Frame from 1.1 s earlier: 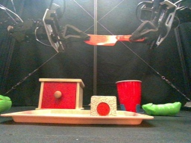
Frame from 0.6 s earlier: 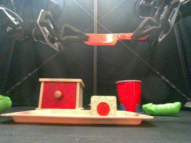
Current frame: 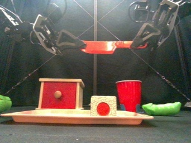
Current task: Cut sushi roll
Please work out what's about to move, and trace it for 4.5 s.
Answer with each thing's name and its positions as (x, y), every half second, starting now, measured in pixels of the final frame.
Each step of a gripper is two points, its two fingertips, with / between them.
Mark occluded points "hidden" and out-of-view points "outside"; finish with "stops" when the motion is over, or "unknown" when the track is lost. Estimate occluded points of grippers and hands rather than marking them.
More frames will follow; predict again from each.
red plastic toy knife: (110, 47) (110, 57) (111, 64) (110, 65) (110, 67) (114, 77) (116, 84) (117, 87) (117, 91) (116, 99)
left gripper: (86, 47)/(85, 46) (84, 55)/(83, 54) (84, 64)/(84, 63) (83, 63)/(82, 62) (82, 66)/(81, 65) (84, 78)/(83, 77) (85, 86)/(84, 84) (84, 89)/(84, 88) (84, 93)/(83, 92) (82, 103)/(81, 101)
right gripper: (131, 47)/(132, 49) (134, 61)/(134, 62) (138, 67)/(137, 68) (137, 69)/(136, 70) (138, 72)/(137, 73) (146, 81)/(144, 82) (151, 89)/(148, 89) (151, 91)/(149, 91) (151, 96)/(149, 95) (152, 104)/(149, 104)

